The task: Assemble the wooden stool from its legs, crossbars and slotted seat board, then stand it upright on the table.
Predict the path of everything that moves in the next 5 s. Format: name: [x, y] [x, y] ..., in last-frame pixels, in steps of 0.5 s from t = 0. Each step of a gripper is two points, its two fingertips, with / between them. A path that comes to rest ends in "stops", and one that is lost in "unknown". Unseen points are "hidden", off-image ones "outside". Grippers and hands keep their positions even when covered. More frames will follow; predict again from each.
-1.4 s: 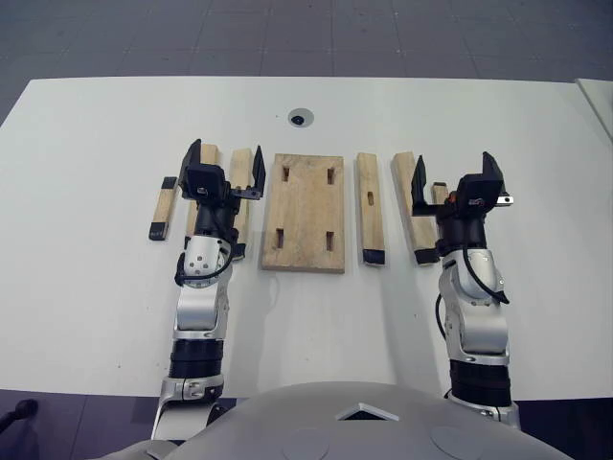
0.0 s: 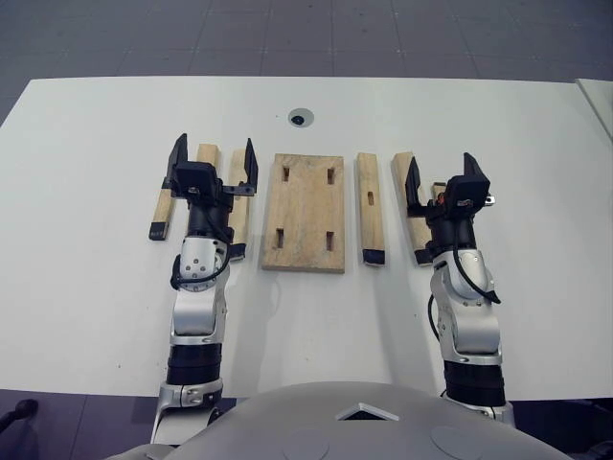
short wooden crossbar with black ends: [444, 213] [444, 213] [444, 213] [444, 213] [447, 202] [447, 154] [362, 135] [315, 175] [314, 175] [290, 169] [199, 146]
left gripper: [185, 133]/[249, 138] [188, 139]/[251, 144] [190, 145]/[253, 150] [192, 148]/[254, 153] [192, 148]/[253, 152] [208, 139]/[258, 145] [304, 134]/[298, 151] [324, 140]/[309, 162] [307, 144]/[300, 157] [276, 140]/[273, 148] [187, 121]/[185, 129]
right gripper: [413, 156]/[466, 152] [424, 181]/[479, 182] [436, 206]/[493, 211] [439, 227]/[481, 230] [441, 218]/[463, 219] [442, 177]/[463, 175] [370, 167]/[389, 154] [330, 202]/[345, 186] [330, 204]/[345, 187] [333, 210]/[350, 187] [343, 217]/[374, 183]

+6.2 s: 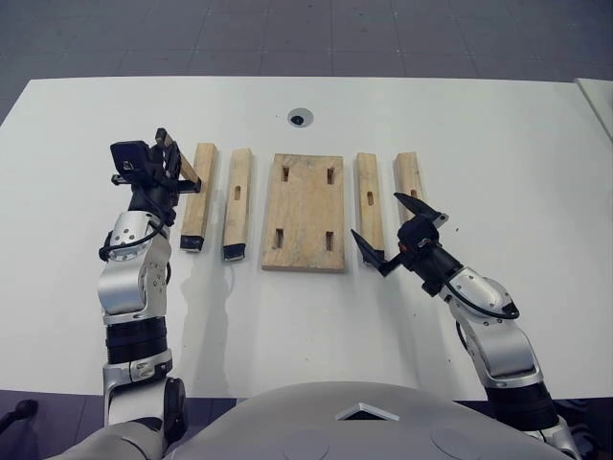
short wooden crossbar with black ends: [179, 160] [176, 161] [178, 161] [178, 161] [179, 161] [181, 160] [191, 156] [201, 152] [206, 150] stops
slotted wooden leg: [199, 196] [197, 197] [199, 196] [199, 196] [199, 196] [201, 196] [209, 192] [216, 188] stops
left gripper: [173, 141]/[167, 144] [88, 0]/[152, 0] [117, 67]/[188, 68] [131, 125]/[199, 124] [144, 182]/[210, 180] [158, 227]/[219, 223] [175, 219]/[221, 215] [191, 211]/[224, 208] [189, 211]/[226, 209] [176, 217]/[227, 216] [177, 221]/[229, 220]
right gripper: [351, 229]/[395, 194] [349, 226]/[393, 191] [346, 228]/[389, 193] [352, 228]/[396, 194] [358, 228]/[404, 195] [366, 223]/[412, 193] [378, 198]/[425, 179] [391, 172]/[437, 165] [394, 164]/[440, 161] [392, 168]/[437, 165] [391, 171]/[436, 167]

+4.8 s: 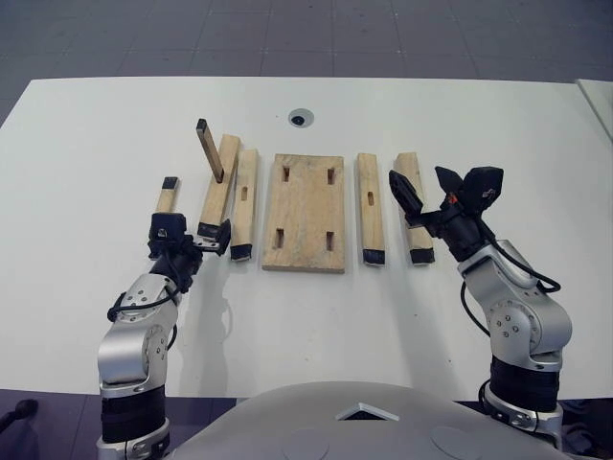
short wooden crossbar with black ends: [210, 150] [201, 150] [206, 149] [219, 41] [335, 40] [341, 59] [347, 65] [374, 67] [394, 77] [383, 85] [350, 96]
slotted wooden leg: [219, 186] [217, 187] [219, 186] [261, 92] [392, 89] [398, 121] [409, 129] [429, 132] [445, 142] [434, 144] [401, 138]
wooden seat board with four slots: [306, 212] [306, 212] [306, 212] [306, 212] [306, 212] [306, 212] [306, 212] [306, 212] [306, 212] [302, 213] [287, 218]
left gripper: [168, 220]/[228, 219] [191, 218]/[222, 218] [196, 212]/[221, 213] [221, 137]/[249, 140] [307, 158]/[327, 164] [303, 177]/[324, 190] [305, 183]/[325, 199] [276, 133]/[300, 146] [221, 196]/[279, 218] [222, 210]/[277, 238] [219, 198]/[257, 236]
right gripper: [391, 171]/[436, 167] [391, 171]/[436, 167] [390, 168]/[435, 164] [363, 138]/[368, 154] [345, 130]/[343, 147] [348, 135]/[344, 144] [350, 143]/[347, 148] [373, 144]/[371, 148] [389, 151]/[388, 155] [381, 155]/[382, 158] [355, 157]/[361, 151]

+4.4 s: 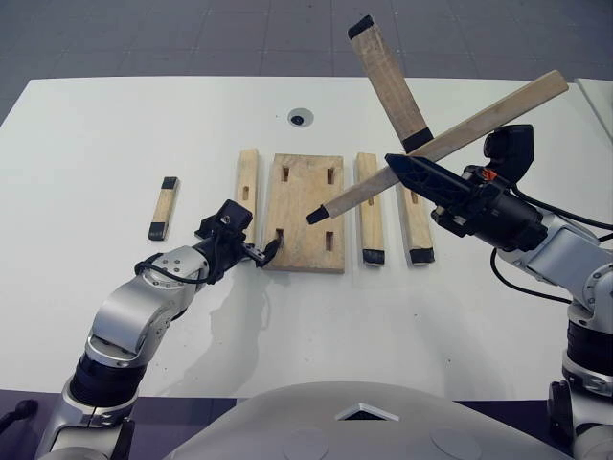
short wooden crossbar with black ends: [390, 83] [356, 94] [323, 104] [304, 118] [294, 131] [290, 133] [297, 126] [313, 122] [321, 122] [330, 122] [328, 118]
slotted wooden leg: [441, 146] [407, 139] [374, 132] [354, 132] [343, 140] [337, 139] [343, 131] [359, 125] [368, 126] [377, 126] [378, 123]
slotted wooden leg: [245, 204] [234, 203] [224, 202] [221, 201] [224, 204] [225, 205] [227, 204] [230, 203] [228, 203] [226, 203] [221, 202]
wooden seat board with four slots: [306, 212] [290, 217] [274, 221] [271, 224] [274, 226] [274, 225] [284, 217] [299, 207] [303, 210] stops
left gripper: [222, 213]/[281, 239] [220, 200]/[261, 237] [217, 188]/[241, 235] [220, 182]/[236, 233] [221, 183]/[239, 232] [220, 185]/[240, 232] [230, 178]/[251, 225] [248, 168]/[267, 216] [253, 170]/[270, 218] [258, 171]/[273, 220] [252, 171]/[271, 220]
right gripper: [386, 155]/[386, 159] [360, 156]/[365, 152] [335, 158]/[344, 145] [322, 163]/[333, 146] [314, 171]/[325, 153] [309, 169]/[320, 152] [316, 160]/[328, 143] [332, 161]/[343, 144] [342, 176]/[352, 161] [352, 191]/[361, 179] [433, 79]/[471, 65]

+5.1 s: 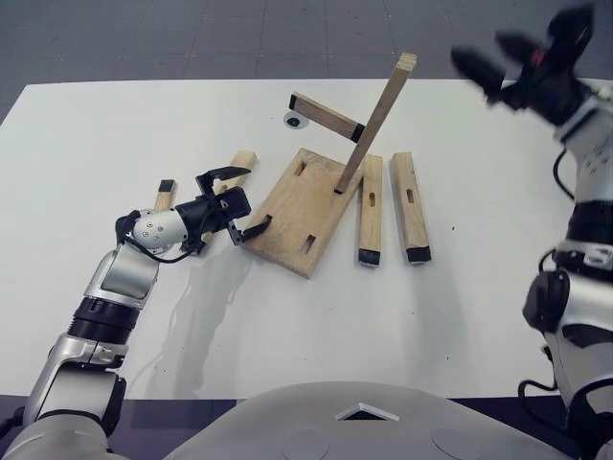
short wooden crossbar with black ends: [327, 117] [335, 120] [333, 123] [322, 112] [312, 101] [311, 99] [320, 98] stops
slotted wooden leg: [377, 122] [384, 126] [383, 130] [372, 116] [361, 101] [360, 95] [364, 80] stops
slotted wooden leg: [371, 210] [375, 211] [374, 210] [375, 210] [375, 210] [380, 210] [400, 209] stops
slotted wooden leg: [410, 207] [415, 209] [412, 207] [417, 206] [422, 205] [449, 155] [458, 29] [385, 46] [292, 103] [287, 117] [236, 94]
wooden seat board with four slots: [303, 212] [307, 213] [306, 216] [302, 206] [299, 197] [305, 195] [338, 194] stops
left gripper: [251, 171]/[270, 220] [255, 170]/[275, 218] [245, 173]/[271, 220] [227, 172]/[268, 210] [209, 170]/[264, 199] [212, 168]/[261, 202] [290, 182]/[318, 227] [287, 149]/[320, 173] [308, 111]/[327, 108] [304, 117]/[325, 117] [259, 89]/[276, 91]
right gripper: [452, 51]/[498, 35] [343, 0]/[397, 0] [490, 0]/[541, 0] [458, 105]/[500, 104] [426, 209]/[458, 207] [437, 180]/[466, 184] [443, 59]/[476, 66] [394, 98]/[416, 95] [360, 185]/[370, 166] [355, 195]/[364, 175] [362, 195]/[380, 170]

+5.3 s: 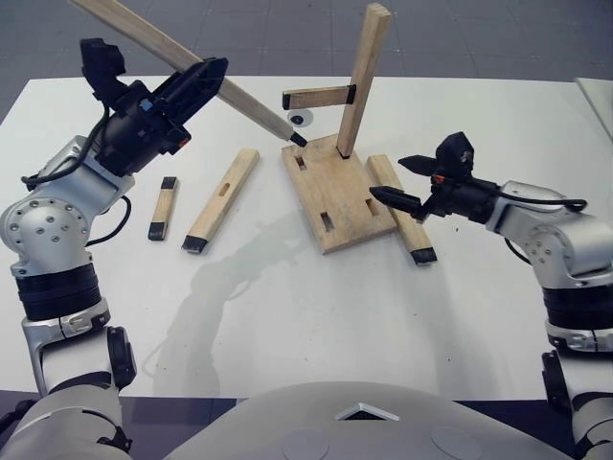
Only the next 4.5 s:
short wooden crossbar with black ends: [320, 98] [321, 100] [324, 116] [326, 139] [328, 143] stops
slotted wooden leg: [364, 80] [365, 82] [368, 95] [372, 114] [374, 117] [374, 117] [374, 117] [377, 118] [384, 119] [383, 117]
slotted wooden leg: [187, 65] [199, 89] [213, 114] [237, 143] [255, 157] [264, 154] [273, 151] [282, 149] [288, 146] [286, 143]
wooden seat board with four slots: [338, 194] [340, 195] [347, 211] [353, 233] stops
left gripper: [215, 59]/[228, 60] [224, 86]/[239, 92] [238, 113]/[253, 124] [261, 143]/[274, 156] [275, 155]/[287, 168] [283, 153]/[294, 169] [290, 152]/[301, 171] [298, 152]/[308, 172] [302, 151]/[313, 170] [301, 148]/[312, 167]
right gripper: [370, 190]/[398, 161] [368, 208]/[399, 174] [379, 223]/[402, 179] [388, 245]/[402, 192] [380, 221]/[398, 169] [357, 152]/[387, 104] [333, 83]/[375, 39] [312, 88]/[339, 57] [307, 133]/[308, 120] [308, 133]/[307, 127]

